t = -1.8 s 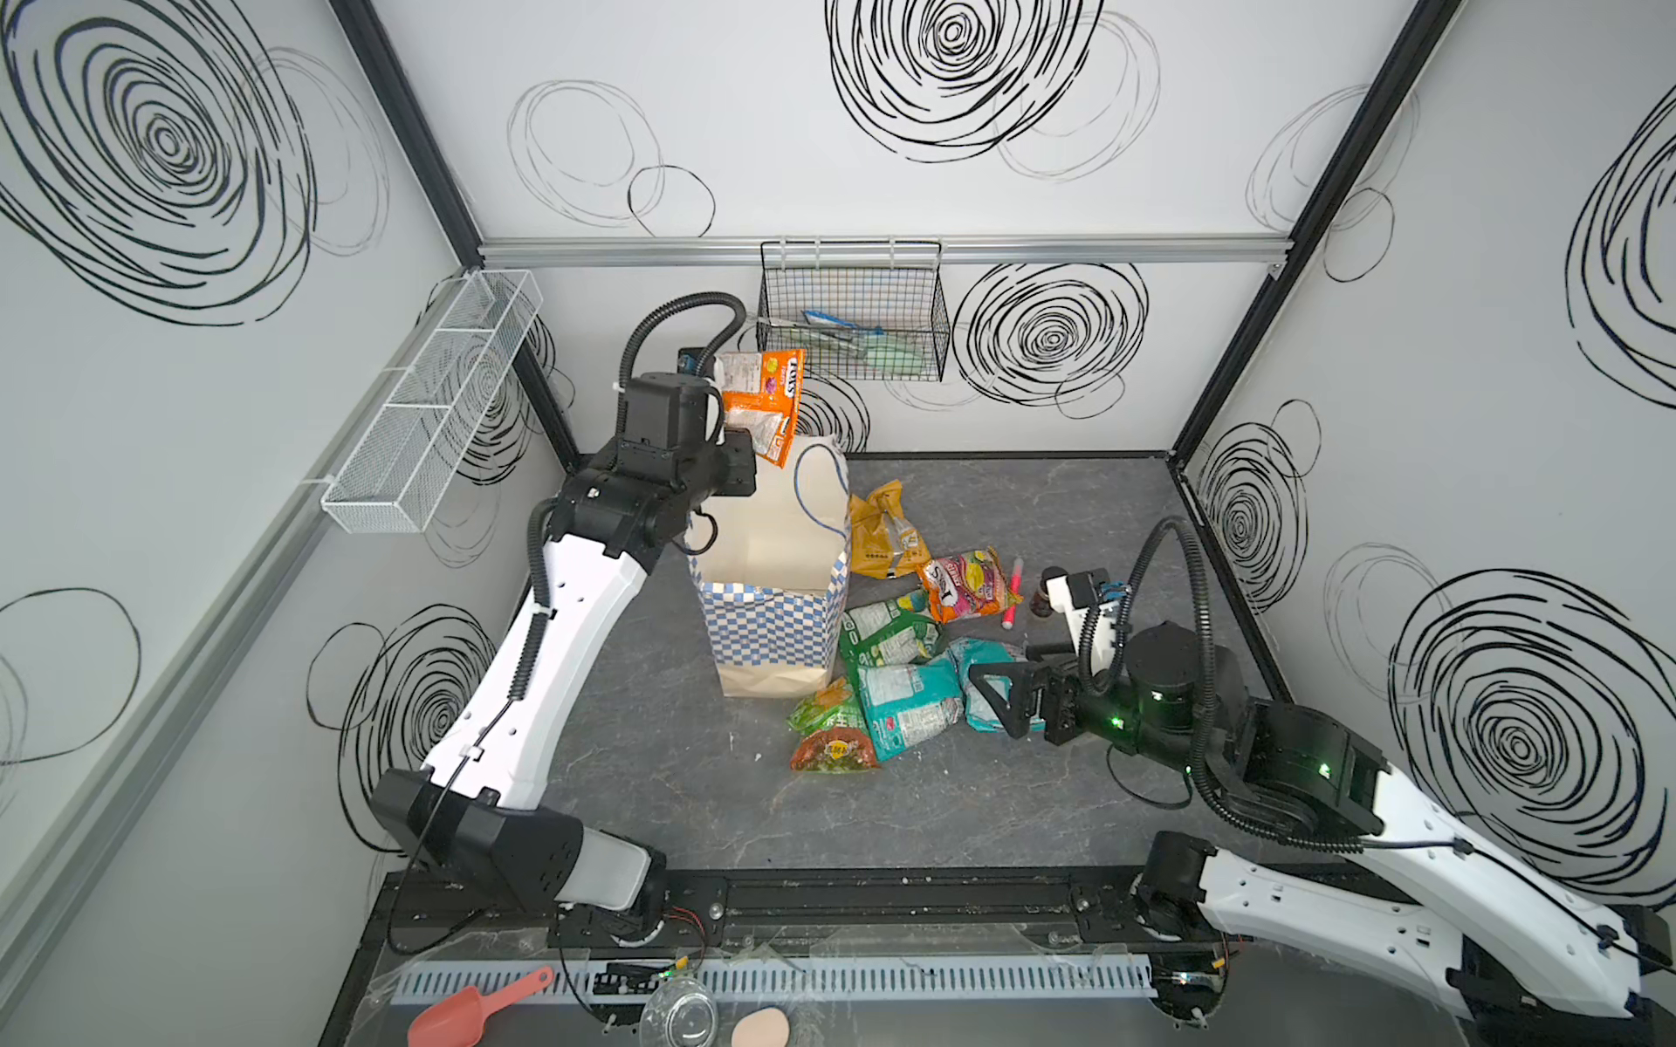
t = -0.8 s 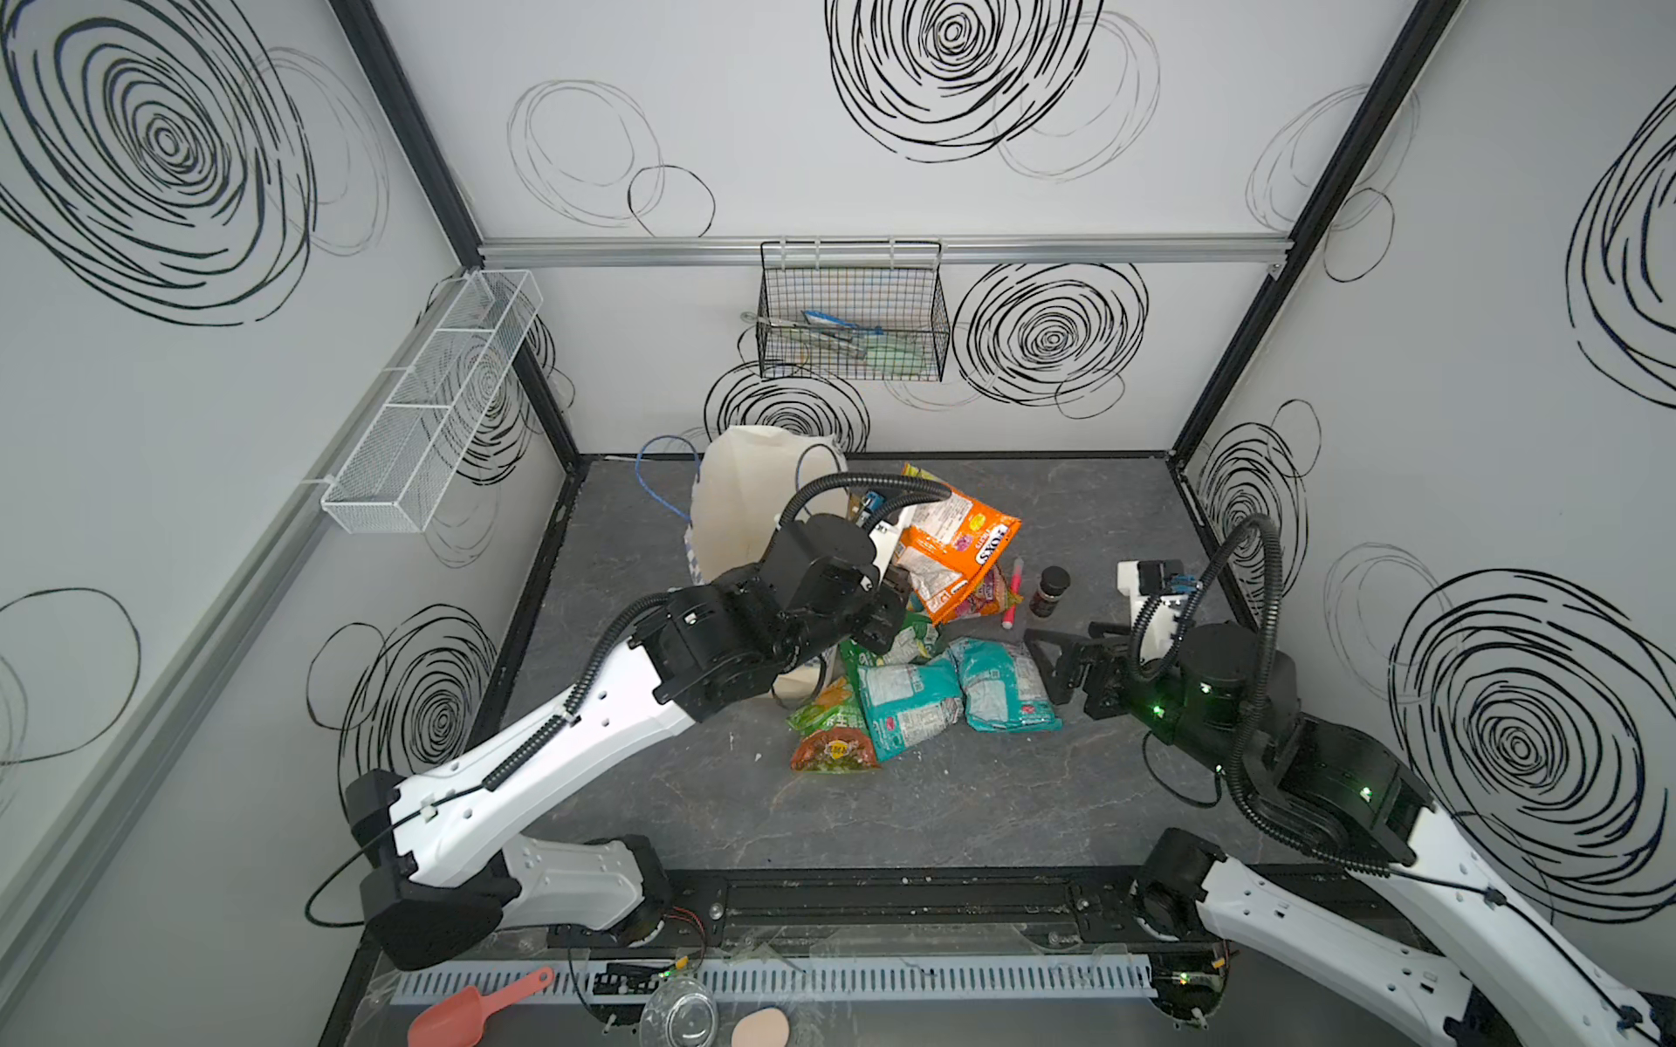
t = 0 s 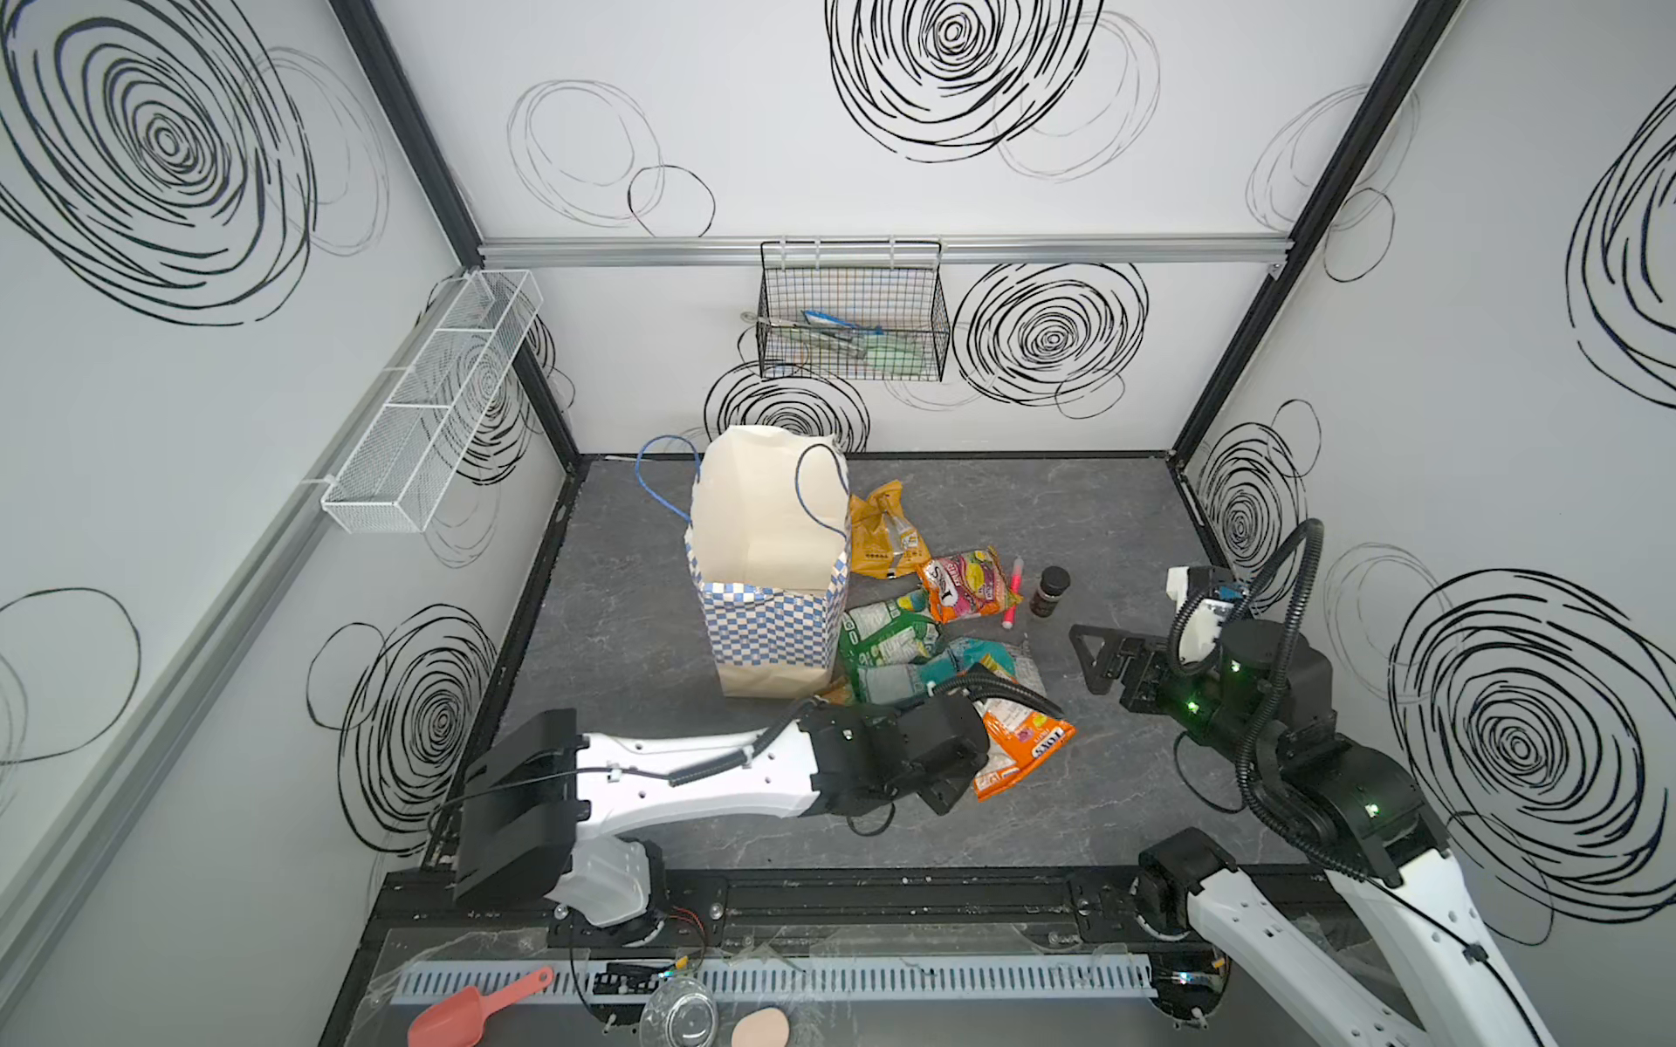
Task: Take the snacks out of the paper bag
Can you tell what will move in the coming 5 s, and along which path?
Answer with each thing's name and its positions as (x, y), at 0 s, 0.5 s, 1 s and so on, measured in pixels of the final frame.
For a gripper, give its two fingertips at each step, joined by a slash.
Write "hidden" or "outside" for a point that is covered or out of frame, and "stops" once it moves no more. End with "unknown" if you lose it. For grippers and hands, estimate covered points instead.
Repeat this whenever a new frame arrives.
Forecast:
orange snack packet: (1008, 738) (1006, 790) (1000, 775) stops
robot's left gripper: (958, 745)/(962, 749) (960, 791)/(964, 795) (952, 763)/(971, 780) (955, 740)/(991, 771) (963, 670)/(1012, 704) (860, 474)/(942, 497) (697, 417)/(777, 417) (700, 468)/(770, 475) (737, 491)/(783, 497) (754, 531)/(786, 535) (760, 574)/(793, 578)
robot's right gripper: (1075, 629)/(1135, 637) (1065, 703)/(1121, 714) (1044, 730)/(1096, 741) (1042, 704)/(1095, 715) (1042, 675)/(1093, 684) (1043, 597)/(1086, 596) (970, 624)/(1010, 602) (922, 658)/(967, 629) stops

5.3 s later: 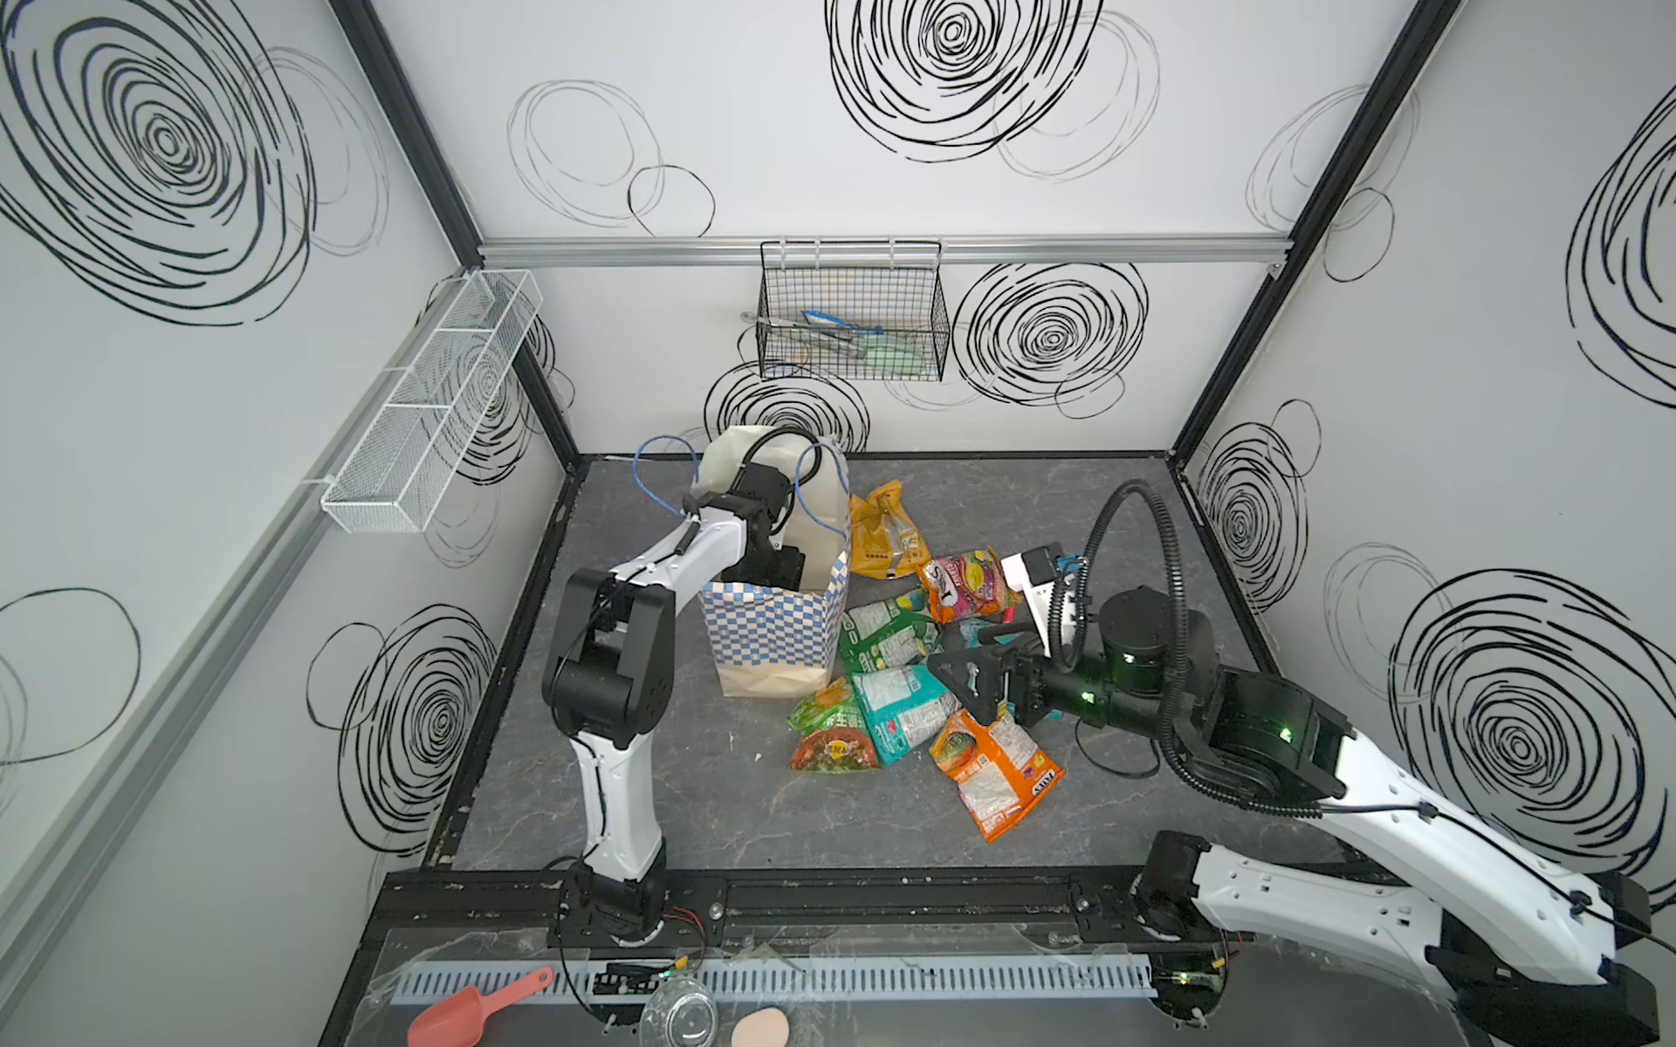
robot's left gripper: (758, 585)/(797, 590) (761, 611)/(807, 620) (768, 616)/(821, 626) (786, 614)/(806, 619) (792, 593)/(820, 599) (790, 598)/(836, 605) (797, 604)/(830, 610) (784, 580)/(822, 586) (763, 645)/(809, 656) (762, 674)/(815, 686) (781, 676)/(800, 680)
robot's right gripper: (931, 661)/(978, 636) (924, 660)/(972, 636) (924, 663)/(971, 639) (922, 663)/(970, 640) (899, 665)/(949, 643) (897, 666)/(946, 643) (902, 670)/(950, 647) (916, 672)/(962, 647) stops

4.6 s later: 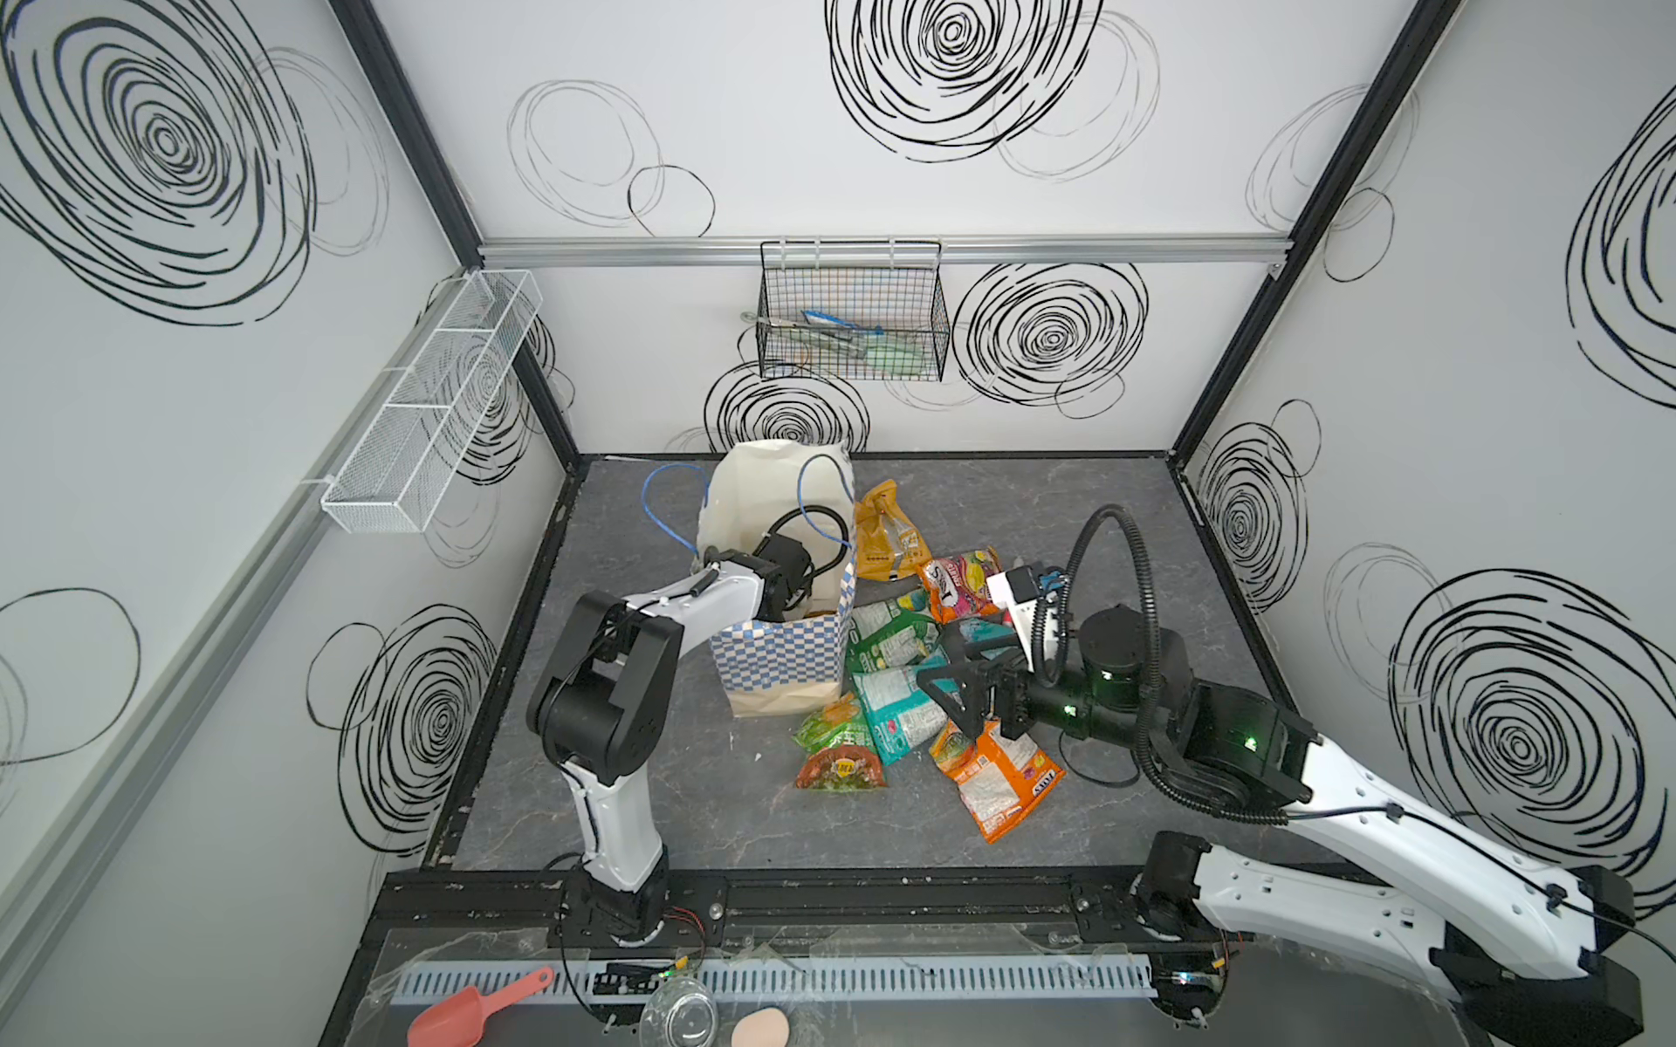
orange snack packet: hidden hidden (799, 610) (796, 596) (786, 567) (769, 536) (751, 489) (788, 452) (902, 478) (960, 545) (968, 587)
robot's left gripper: (766, 675)/(814, 686) (781, 675)/(799, 679) (780, 667)/(793, 671) (777, 633)/(788, 635) (767, 591)/(778, 593) (749, 555)/(760, 556) (731, 515)/(743, 516) (740, 465)/(753, 465) (876, 499)/(889, 504) (952, 565)/(965, 572) (933, 595)/(944, 599)
robot's right gripper: (920, 677)/(965, 650) (916, 677)/(962, 651) (915, 677)/(961, 651) (915, 677)/(961, 651) (915, 677)/(962, 651) (915, 677)/(961, 651) (918, 670)/(963, 643) (929, 655)/(972, 630) (975, 623)/(1020, 603) (1030, 614)/(1082, 605) (1046, 633)/(1096, 629)

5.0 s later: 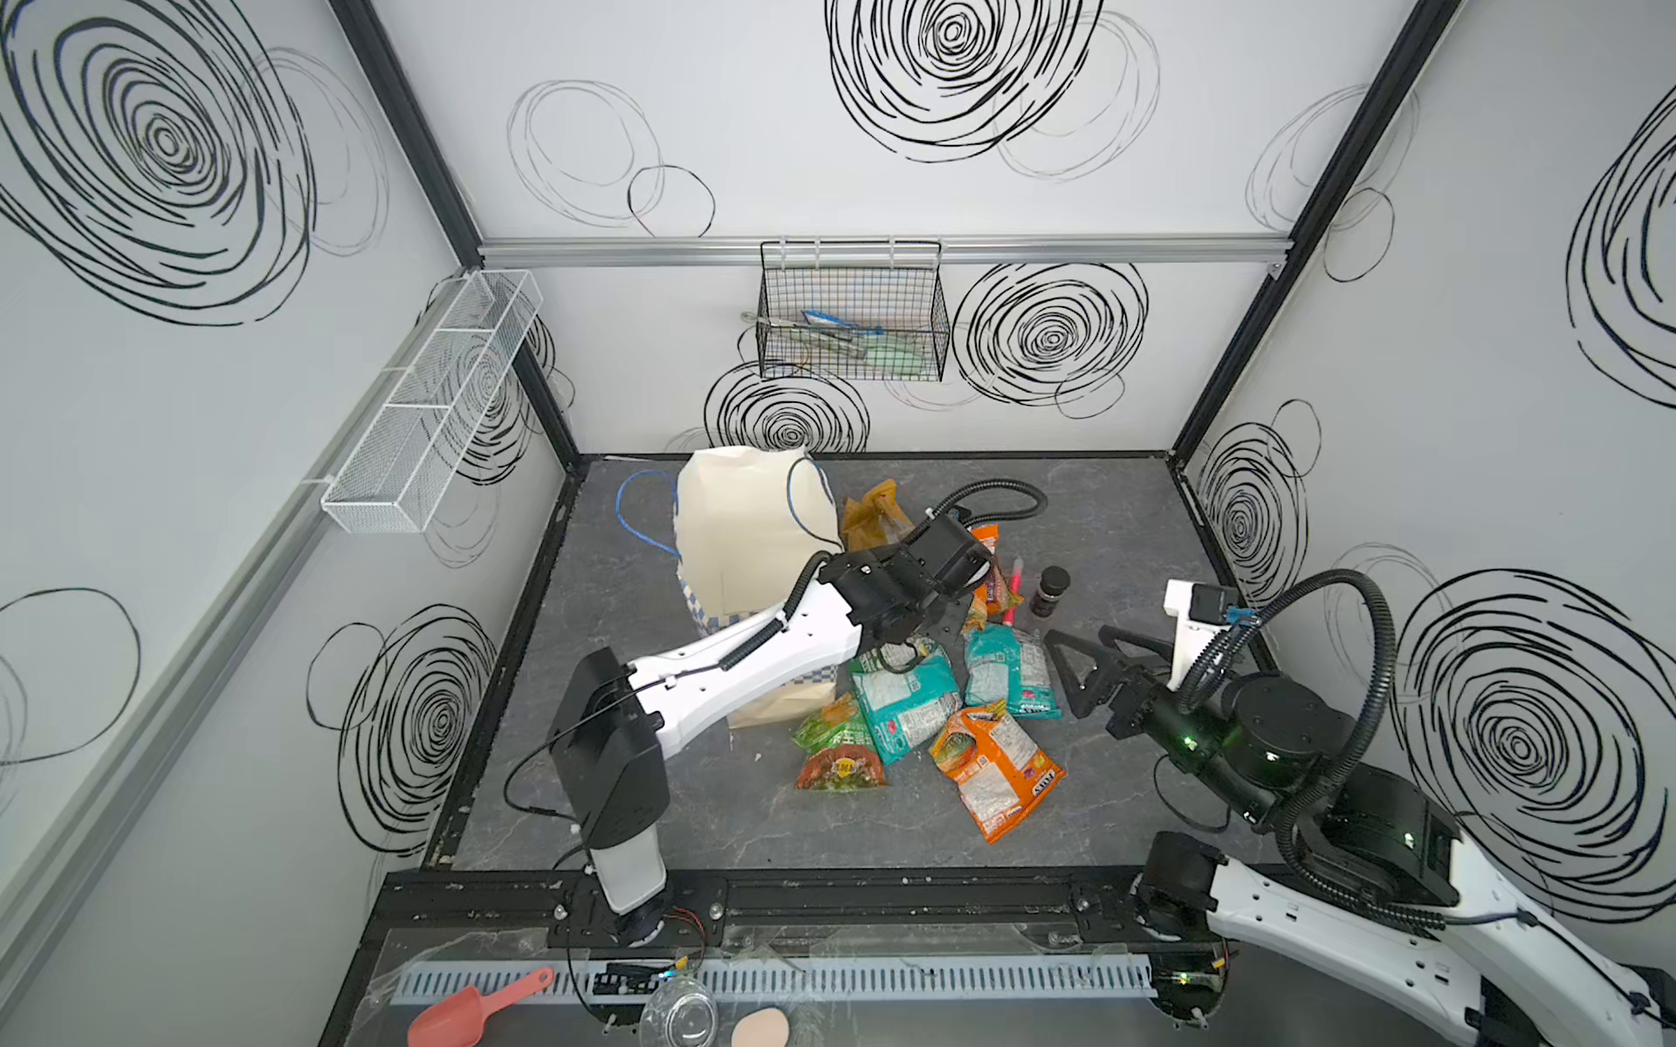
orange snack packet: (966, 589) (962, 610) (959, 626) stops
robot's left gripper: (934, 596)/(945, 601) (937, 626)/(948, 631) (946, 582)/(980, 597) (860, 507)/(939, 542) (654, 555)/(735, 551) (501, 611)/(584, 566) (512, 671)/(573, 617) (564, 664)/(621, 624) (595, 635)/(651, 608) (649, 597)/(709, 594) (648, 597)/(710, 594)
robot's right gripper: (1047, 634)/(1097, 631) (1071, 644)/(1119, 642) (1070, 642)/(1120, 642) (1047, 639)/(1103, 637) (1083, 597)/(1153, 610) (1124, 611)/(1184, 642) (1131, 601)/(1188, 634) (1125, 598)/(1184, 623) (1103, 593)/(1164, 606) stops

